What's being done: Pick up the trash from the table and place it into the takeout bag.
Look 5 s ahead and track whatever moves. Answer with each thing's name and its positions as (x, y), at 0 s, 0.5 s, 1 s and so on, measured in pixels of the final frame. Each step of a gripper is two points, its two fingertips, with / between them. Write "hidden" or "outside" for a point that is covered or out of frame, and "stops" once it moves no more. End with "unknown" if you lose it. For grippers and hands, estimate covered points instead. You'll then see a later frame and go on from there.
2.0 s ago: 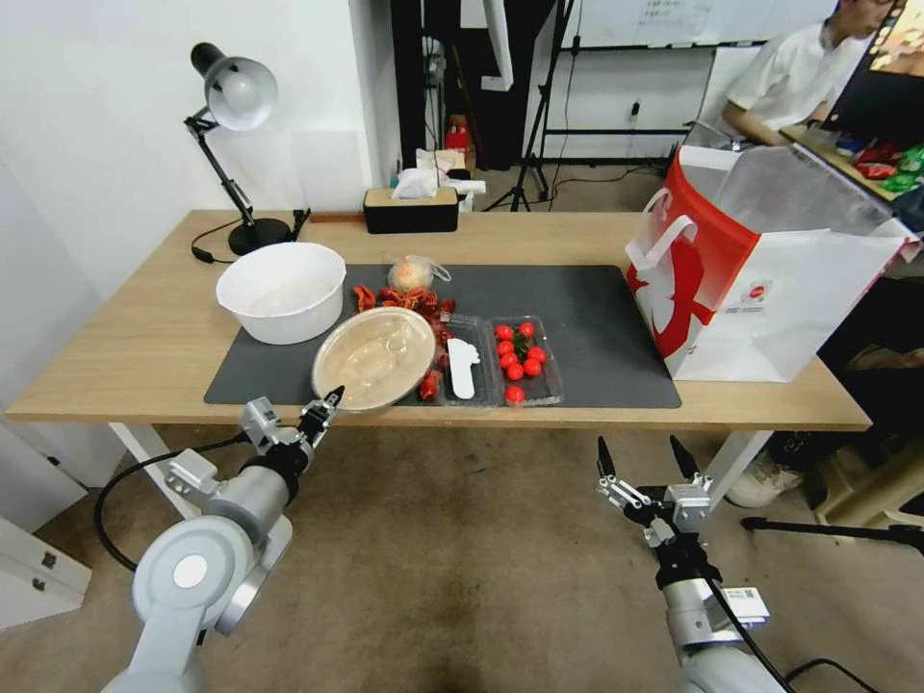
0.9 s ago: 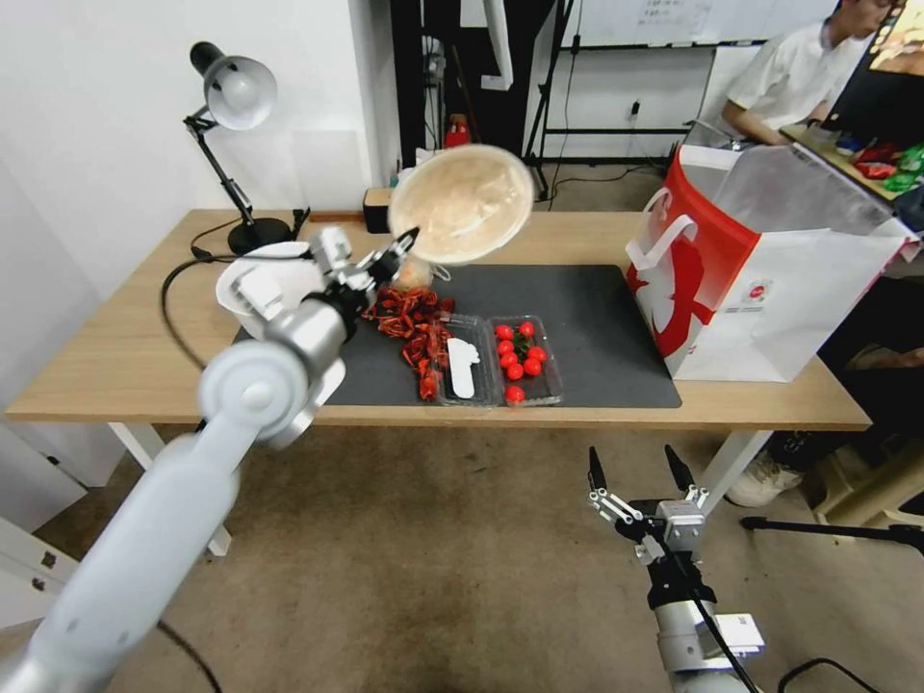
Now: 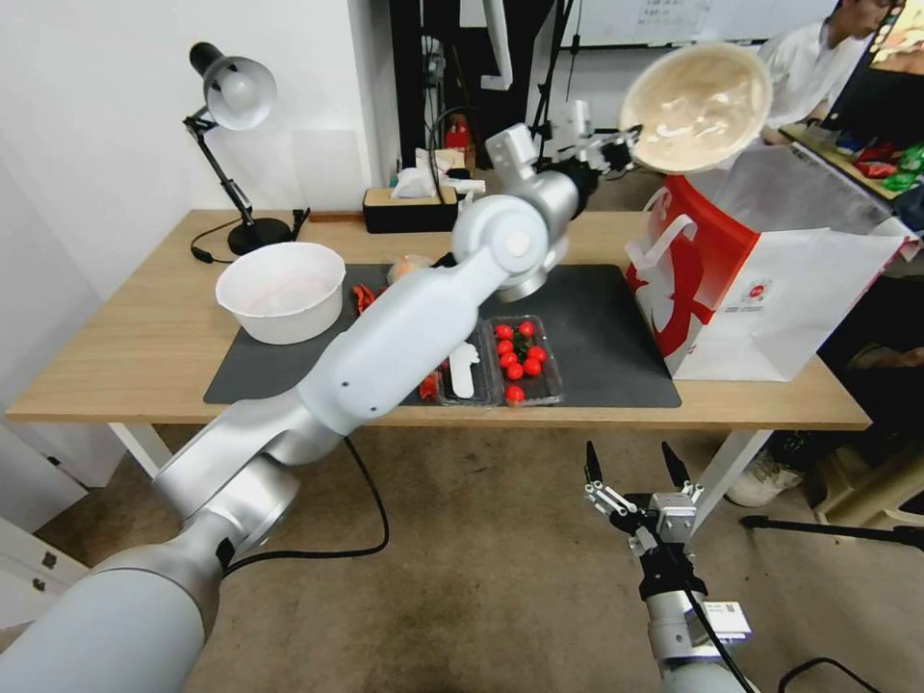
round translucent plastic lid: (696, 107) (724, 135) (733, 155) (733, 157) hidden hidden hidden hidden hidden hidden hidden
robot's left gripper: (642, 125)/(643, 125) (681, 137)/(681, 137) (696, 148)/(696, 148) (695, 151)/(702, 154) (670, 140)/(714, 159) (599, 153)/(663, 179) (527, 210)/(584, 242) (427, 254)/(487, 278) (319, 313)/(387, 337) (261, 378)/(337, 393) (254, 424)/(328, 432)

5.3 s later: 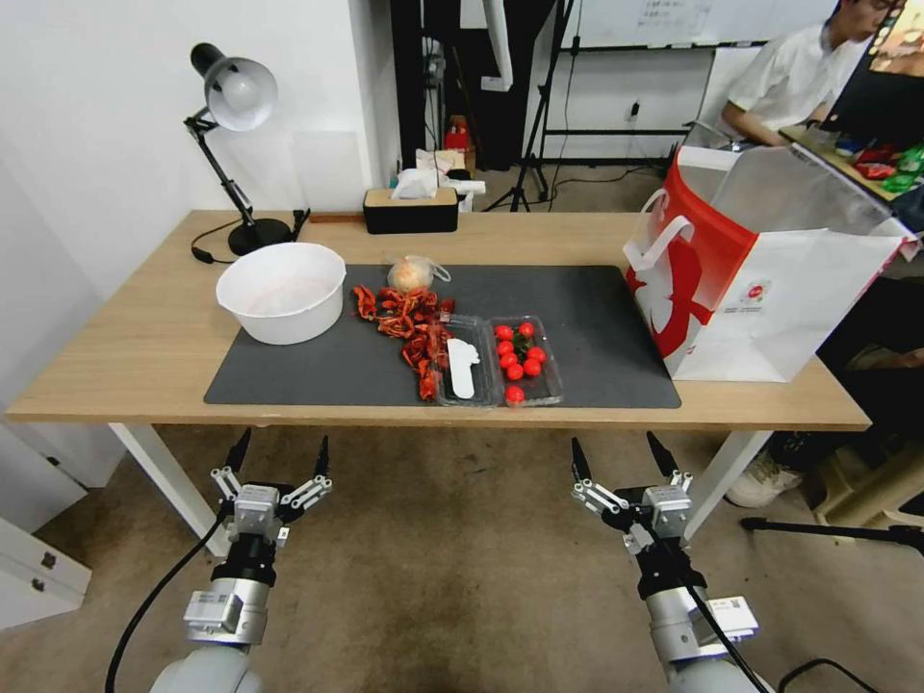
small tied plastic bag of scraps: (413, 274) (413, 274) (413, 274) (413, 274) (413, 274) (413, 274) (413, 274) (413, 274) (413, 267) (468, 232) (605, 175)
robot's left gripper: (252, 430)/(325, 438) (258, 429)/(331, 437) (280, 389)/(350, 401) (320, 309)/(383, 322) (347, 233)/(402, 248) (389, 227)/(437, 244) (381, 255)/(426, 266) (389, 275)/(433, 277) (398, 274)/(424, 274) (434, 230)/(439, 229) (595, 121)/(600, 120)
robot's right gripper: (649, 432)/(577, 438) (648, 433)/(576, 438) (647, 430)/(575, 435) (655, 432)/(582, 435) (657, 435)/(584, 438) (666, 441)/(593, 443) (669, 448)/(596, 449) stops

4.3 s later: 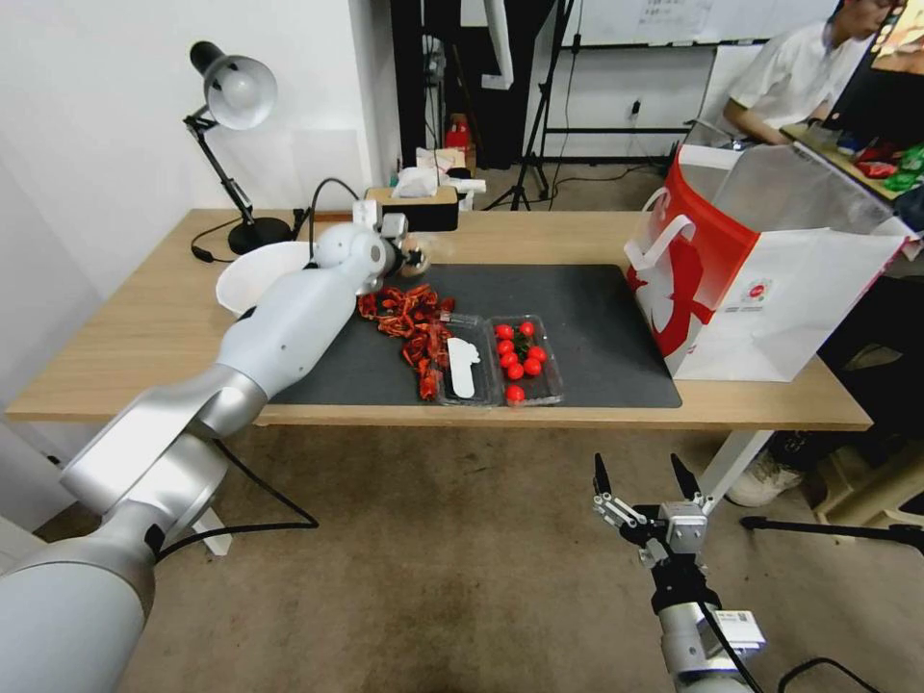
small tied plastic bag of scraps: (413, 256) (550, 198) (687, 140) (793, 112) (774, 189) (768, 201) hidden hidden hidden hidden hidden
robot's left gripper: (409, 263)/(421, 262) (522, 161)/(526, 160) (718, 83)/(725, 83) (790, 131)/(795, 133) (750, 201)/(755, 204) (734, 193)/(774, 218) (720, 174)/(786, 214) (686, 116)/(760, 143) (472, 177)/(534, 202) (348, 237)/(414, 260) (291, 340)/(359, 350)
robot's right gripper: (673, 455)/(599, 454) (673, 452)/(599, 451) (674, 452)/(600, 451) (674, 454)/(600, 453) (674, 453)/(601, 452) (674, 452)/(601, 450) (675, 452)/(602, 450) (672, 451)/(598, 450) (666, 444)/(592, 443) (658, 447)/(584, 448) (653, 438)/(580, 443)

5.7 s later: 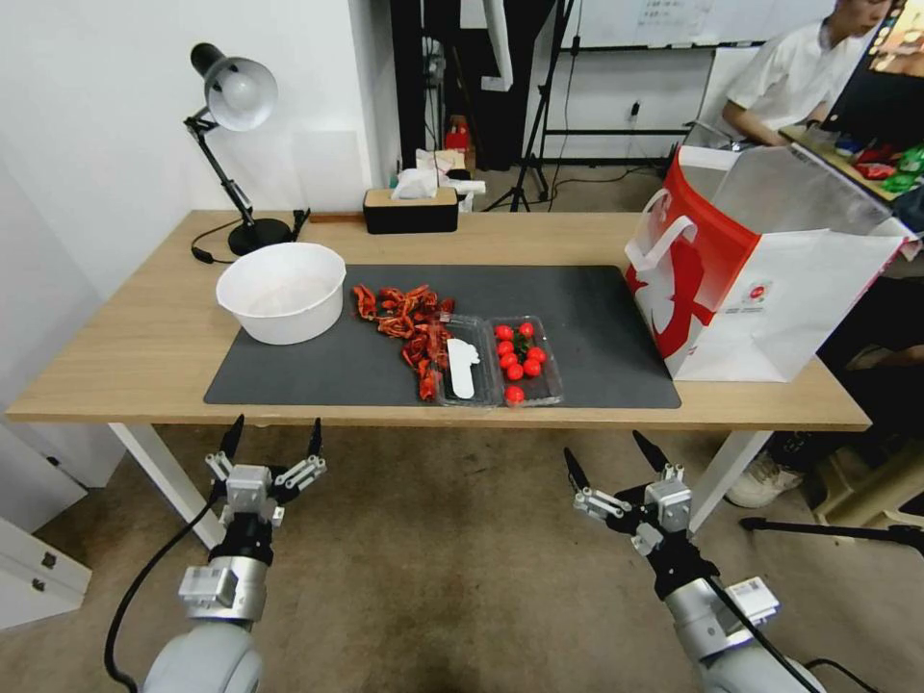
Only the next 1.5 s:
robot's left gripper: (245, 419)/(318, 422) (255, 438)/(326, 438) stops

